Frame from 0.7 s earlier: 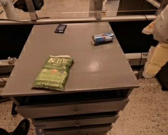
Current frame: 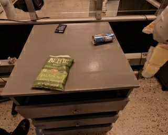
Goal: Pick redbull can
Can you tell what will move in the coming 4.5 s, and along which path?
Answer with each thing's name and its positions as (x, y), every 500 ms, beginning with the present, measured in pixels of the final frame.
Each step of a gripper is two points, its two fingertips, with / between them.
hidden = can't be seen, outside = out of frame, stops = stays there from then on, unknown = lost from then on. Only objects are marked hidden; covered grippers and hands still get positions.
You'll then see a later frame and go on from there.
blue and silver Red Bull can: (103, 39) (103, 39) (103, 39) (103, 39) (103, 39) (103, 39) (103, 38) (103, 38) (101, 35) (98, 31)
robot gripper: (145, 75)/(143, 31) (136, 65)/(137, 26) (127, 54)/(132, 20) (115, 48)/(120, 19) (106, 45)/(110, 20) (101, 45)/(106, 23) (99, 44)/(104, 27) (100, 42)/(102, 31) (99, 38)/(100, 31) (96, 35)/(97, 27)

